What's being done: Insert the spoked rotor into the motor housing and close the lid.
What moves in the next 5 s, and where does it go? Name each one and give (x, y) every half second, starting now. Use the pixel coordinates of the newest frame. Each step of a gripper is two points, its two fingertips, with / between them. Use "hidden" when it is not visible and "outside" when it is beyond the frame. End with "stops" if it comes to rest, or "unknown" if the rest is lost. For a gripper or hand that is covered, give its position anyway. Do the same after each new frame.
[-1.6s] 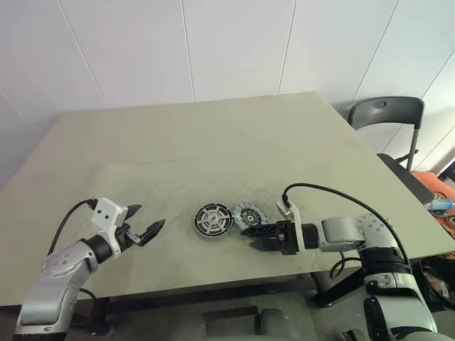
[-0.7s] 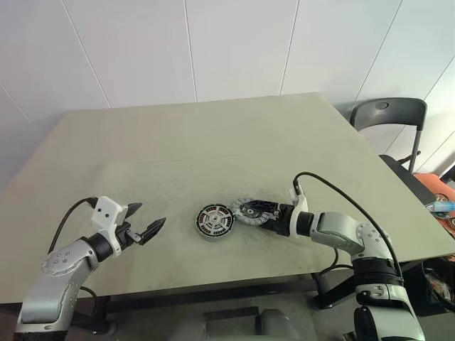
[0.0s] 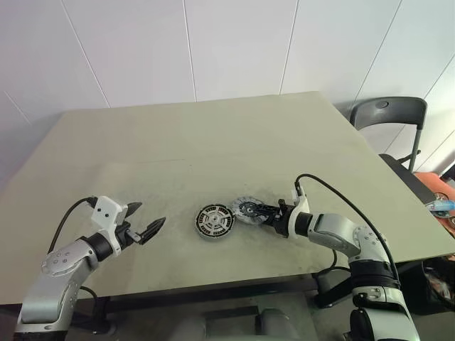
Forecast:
round grey motor lid: (248, 211) (243, 205) (238, 199) (232, 193) (213, 212) (212, 215) stops
left gripper: (143, 202)/(166, 217) (143, 201)/(167, 216) (143, 200)/(167, 215) (144, 200)/(167, 214) (144, 201)/(166, 215) (143, 204)/(167, 217) (143, 213)/(168, 225) (153, 216)/(175, 233) (159, 212)/(181, 232) (155, 218)/(177, 238) (153, 223)/(174, 243)
right gripper: (245, 207)/(250, 215) (241, 202)/(243, 210) (238, 197)/(237, 205) (235, 192)/(230, 205) (226, 195)/(214, 218) (228, 177)/(217, 199) (212, 190)/(209, 216) (206, 198)/(205, 226) (207, 201)/(204, 225) stops

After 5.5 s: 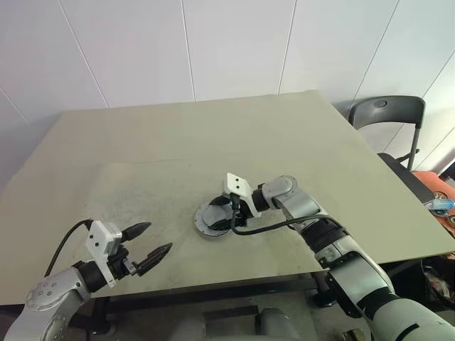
left gripper: (151, 223)/(173, 242) (146, 230)/(166, 248) (146, 229)/(167, 247) (149, 225)/(170, 244) (151, 222)/(173, 240) (151, 222)/(172, 241) (151, 222)/(172, 241) (151, 221)/(172, 239) (158, 216)/(175, 230) (184, 204)/(187, 206) (195, 209)/(198, 211)

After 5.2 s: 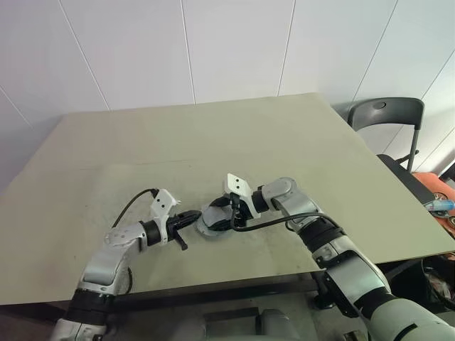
round grey motor lid: (215, 219) (216, 220) (216, 220) (215, 220) (214, 220) (211, 220) (210, 218) (208, 208) (201, 200) (194, 202) (193, 204)
motor housing with spoked rotor: (214, 222) (215, 223) (215, 223) (215, 223) (214, 223) (211, 222) (210, 220) (208, 210) (201, 203) (194, 205) (193, 207)
left gripper: (199, 211)/(202, 213) (203, 209)/(205, 211) (203, 209)/(205, 211) (202, 210)/(205, 212) (201, 211)/(204, 213) (196, 210)/(199, 212) (192, 203)/(193, 205) (182, 200)/(180, 209) (183, 192)/(186, 212) (190, 191)/(187, 214) (190, 193)/(186, 212)
right gripper: (208, 206)/(207, 228) (209, 206)/(208, 230) (217, 199)/(213, 223) (219, 200)/(220, 218) (220, 210)/(227, 222) (221, 213)/(227, 219) (221, 209)/(228, 215) (221, 200)/(228, 207) (217, 192)/(223, 200) (209, 192)/(216, 200) (209, 192)/(218, 201)

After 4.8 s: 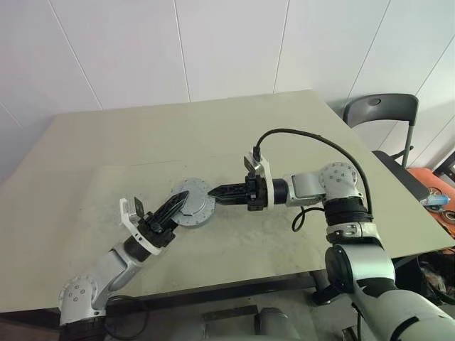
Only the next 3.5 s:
round grey motor lid: (193, 202) (193, 207) (126, 192) (99, 196) (103, 201) (108, 206) (106, 208) (103, 210)
motor housing with spoked rotor: (193, 205) (193, 210) (127, 195) (100, 199) (104, 203) (109, 208) hidden hidden
left gripper: (189, 190)/(185, 212) (191, 196)/(187, 212) (119, 182)/(121, 196) (94, 184)/(100, 196) (108, 189)/(116, 195) (122, 194)/(132, 195) (133, 193)/(151, 201) (140, 193)/(163, 206)
right gripper: (207, 193)/(215, 201) (213, 190)/(222, 202) (226, 180)/(223, 199) (231, 177)/(224, 201) (231, 177)/(224, 201) (230, 177)/(223, 202) (244, 179)/(239, 204) (254, 183)/(250, 207)

